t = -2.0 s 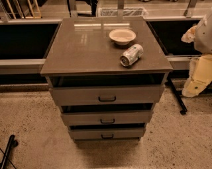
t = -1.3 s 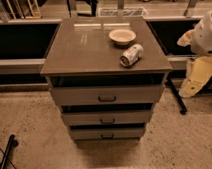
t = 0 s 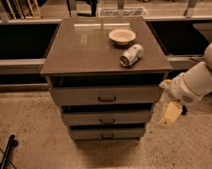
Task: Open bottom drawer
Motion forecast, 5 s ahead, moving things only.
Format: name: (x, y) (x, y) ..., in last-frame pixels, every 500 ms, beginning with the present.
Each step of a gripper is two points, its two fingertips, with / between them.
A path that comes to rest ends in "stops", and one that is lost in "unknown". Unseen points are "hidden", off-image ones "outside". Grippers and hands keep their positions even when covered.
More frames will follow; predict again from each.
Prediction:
robot gripper with yellow fingers: (160, 85)/(159, 126) (149, 94)/(146, 131) (142, 108)/(138, 142) (141, 108)/(138, 142) (141, 108)/(137, 142) (141, 112)/(141, 146) (142, 116)/(145, 150) (143, 118)/(148, 151) (144, 120)/(152, 152) (141, 125)/(149, 156) (138, 129)/(146, 160)

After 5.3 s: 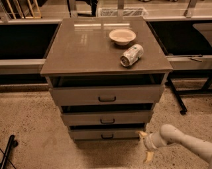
grey drawer with black handle: (107, 133) (107, 133) (107, 133) (107, 133) (107, 133) (107, 133) (107, 133) (107, 133) (107, 133) (107, 134) (107, 137)
robot gripper with yellow fingers: (136, 132)/(144, 162) (134, 136)/(141, 166) (133, 137)/(140, 167) (132, 133)/(137, 161) (131, 129)/(134, 155) (130, 126)/(131, 153) (130, 124)/(131, 151) (129, 126)/(130, 147) (129, 126)/(130, 144) (129, 129)/(129, 140) (129, 134)/(129, 141)

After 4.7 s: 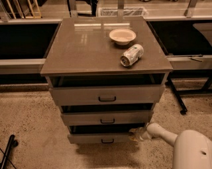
grey drawer with black handle: (107, 135) (107, 137) (107, 137) (107, 137) (107, 137) (107, 137) (107, 137) (107, 137) (107, 138) (107, 139) (107, 140)
robot gripper with yellow fingers: (129, 131)/(129, 137) (129, 134)/(129, 141) (129, 134)/(129, 141) (130, 130)/(131, 147) (131, 125)/(132, 152) (131, 127)/(132, 154) (131, 129)/(132, 157) (129, 133)/(130, 152) (129, 135)/(130, 147) (129, 138)/(129, 145) (129, 139)/(129, 147)

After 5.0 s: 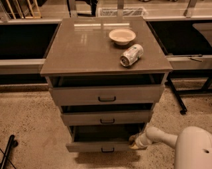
grey drawer with black handle: (107, 140) (107, 140) (107, 139) (107, 139) (107, 139) (107, 140) (107, 141) (107, 144) stops
robot gripper with yellow fingers: (129, 139)/(129, 147) (129, 138)/(129, 148) (129, 136)/(130, 152) (128, 136)/(130, 155) (128, 136)/(131, 159) (127, 137)/(131, 160) (126, 141)/(128, 155) (128, 150)/(129, 158) (128, 150)/(130, 159) (128, 149)/(130, 157) (129, 146)/(130, 149)

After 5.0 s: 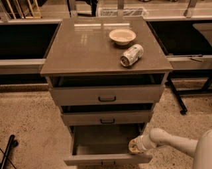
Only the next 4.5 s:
grey drawer with black handle: (107, 146) (107, 146) (107, 146) (107, 146) (107, 147) (108, 148) (108, 150) (108, 152) stops
robot gripper with yellow fingers: (129, 146)/(130, 149) (129, 144)/(130, 147) (129, 144)/(129, 147) (126, 148)/(126, 150) (122, 151)/(123, 154) (121, 154)/(122, 157) (121, 158)/(122, 160) (121, 161)/(122, 163) (122, 162)/(123, 164) (123, 156)/(124, 159)

